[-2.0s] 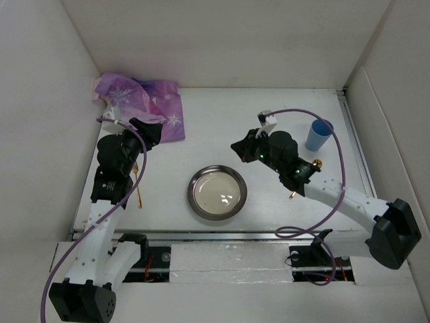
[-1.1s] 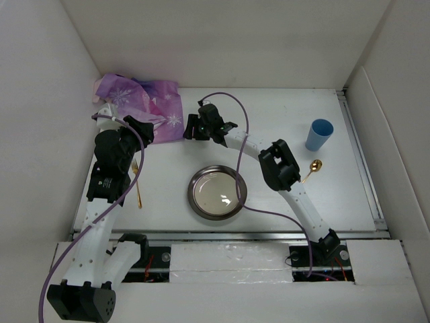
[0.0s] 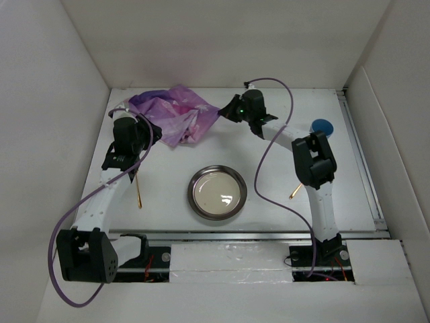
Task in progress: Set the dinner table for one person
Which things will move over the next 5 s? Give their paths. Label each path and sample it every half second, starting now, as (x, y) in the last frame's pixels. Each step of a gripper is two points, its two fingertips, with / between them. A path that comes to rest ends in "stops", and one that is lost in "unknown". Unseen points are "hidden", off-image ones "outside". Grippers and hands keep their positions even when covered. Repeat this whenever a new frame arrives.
purple Elsa placemat: (173, 116) (187, 118) (195, 119) (197, 119) (200, 121) (202, 121) (219, 109) (213, 100) (217, 66) (215, 117) (215, 126)
robot's left gripper: (151, 134)/(159, 128) (193, 144)/(203, 140) (205, 145)/(214, 143) (207, 148)/(214, 147) (205, 147)/(207, 147) (145, 61)/(147, 60) (123, 48)/(125, 47) (130, 48)/(132, 47) (136, 46)/(137, 45) (151, 126)/(152, 125) (146, 150)/(150, 145)
robot's right gripper: (219, 113)/(219, 113) (240, 126)/(240, 126) (243, 121)/(243, 121) (246, 124)/(246, 124) (246, 124)/(246, 124) (261, 83)/(261, 83) (311, 50)/(311, 50) (293, 39)/(293, 39) (296, 41)/(296, 41) (279, 133)/(279, 133) (280, 151)/(280, 151)

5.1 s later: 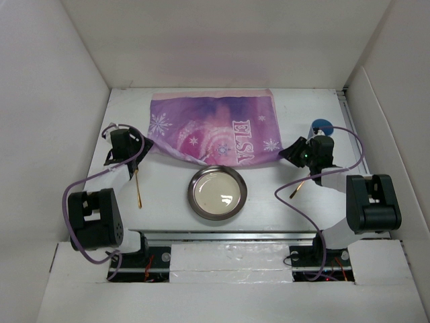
robot's left gripper: (141, 152)/(151, 141) (139, 130)/(145, 123) (171, 125)/(174, 122) (188, 119)/(192, 117) (193, 117)/(196, 115) (166, 81)/(168, 80) (143, 154)/(152, 149) (136, 171)/(141, 168) (140, 170)/(145, 167) (146, 145)/(153, 143) (149, 147)/(157, 145)
robot's right gripper: (279, 152)/(282, 154) (283, 135)/(283, 135) (259, 140)/(259, 140) (261, 159)/(261, 159) (269, 150)/(269, 150) (240, 161)/(240, 161) (245, 167)/(245, 167) (245, 167)/(245, 167) (243, 169)/(245, 169) (242, 190)/(253, 190) (240, 192)/(241, 192)

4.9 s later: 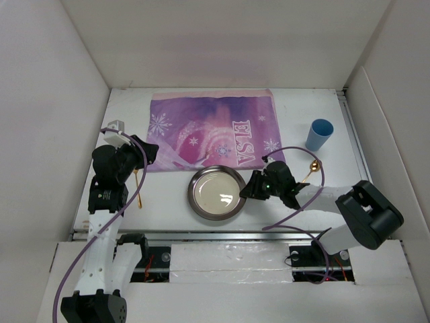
round metal plate: (217, 192) (214, 172) (211, 149) (208, 126) (208, 130) stops
gold fork: (137, 183) (137, 183) (137, 183) (137, 183) (137, 183) (137, 183) (137, 183) (137, 183) (140, 182) (142, 173) (161, 144)
robot's left gripper: (149, 147)/(157, 145) (149, 147)/(157, 145) (149, 147)/(157, 145) (149, 147)/(157, 145) (149, 147)/(157, 145) (144, 152)/(153, 148) (134, 165)/(137, 163) (134, 178)/(140, 176) (135, 174)/(137, 173) (133, 167)/(135, 166) (161, 120)/(163, 120)
robot's right gripper: (240, 193)/(244, 194) (238, 191)/(238, 191) (227, 135)/(227, 135) (229, 126)/(229, 126) (228, 132)/(228, 132) (230, 123)/(237, 129) (238, 144)/(238, 144) (238, 134)/(238, 134) (256, 130)/(257, 130) (261, 130)/(261, 130) (260, 130)/(261, 130)

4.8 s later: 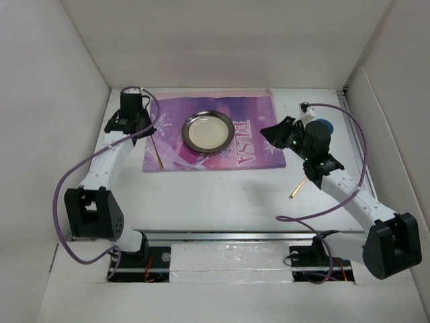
gold fork: (155, 147) (170, 141) (170, 136) stops
gold spoon: (306, 178) (306, 178) (306, 178) (306, 178) (306, 178) (306, 178) (306, 178) (302, 183) (283, 178) (253, 151) (241, 134)
robot's left gripper: (149, 131)/(151, 130) (168, 128)/(170, 128) (169, 123)/(171, 123) (166, 123)/(175, 123) (173, 122)/(177, 122) (176, 161)/(183, 165) (169, 165)/(176, 169) (166, 165)/(173, 170) (165, 164)/(172, 168) (168, 161)/(176, 164) (168, 159)/(176, 161)
robot's right gripper: (261, 130)/(261, 130) (257, 133)/(258, 133) (252, 138)/(253, 139) (253, 138)/(253, 138) (270, 153)/(270, 153) (305, 175)/(309, 179) (307, 177)/(311, 181) (309, 179)/(309, 179) (287, 176)/(287, 176) (246, 138)/(246, 138) (242, 129)/(242, 129)

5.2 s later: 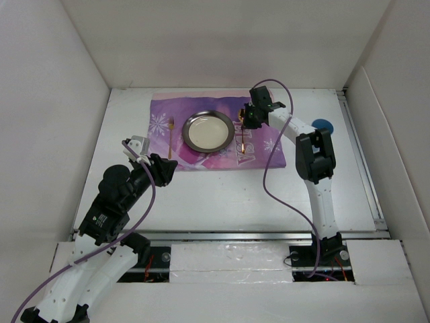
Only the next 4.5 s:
blue plastic cup: (319, 135) (319, 135) (319, 135) (319, 134) (307, 122) (274, 95) (267, 95) (264, 97) stops
robot's left gripper: (169, 159)/(177, 161) (168, 159)/(177, 160) (169, 159)/(177, 160) (170, 159)/(178, 161) (171, 159)/(179, 161) (171, 159)/(179, 161) (171, 159)/(179, 160) (170, 158)/(179, 160) (160, 156)/(179, 158) (146, 155)/(169, 155)
robot's right gripper: (242, 128)/(242, 128) (243, 126)/(246, 126) (300, 110)/(308, 113) (310, 122)/(318, 126) (304, 114)/(304, 114) (267, 83)/(267, 83) (260, 88)/(260, 88) (253, 92)/(261, 91) (255, 73)/(276, 74) (286, 110)/(308, 114)

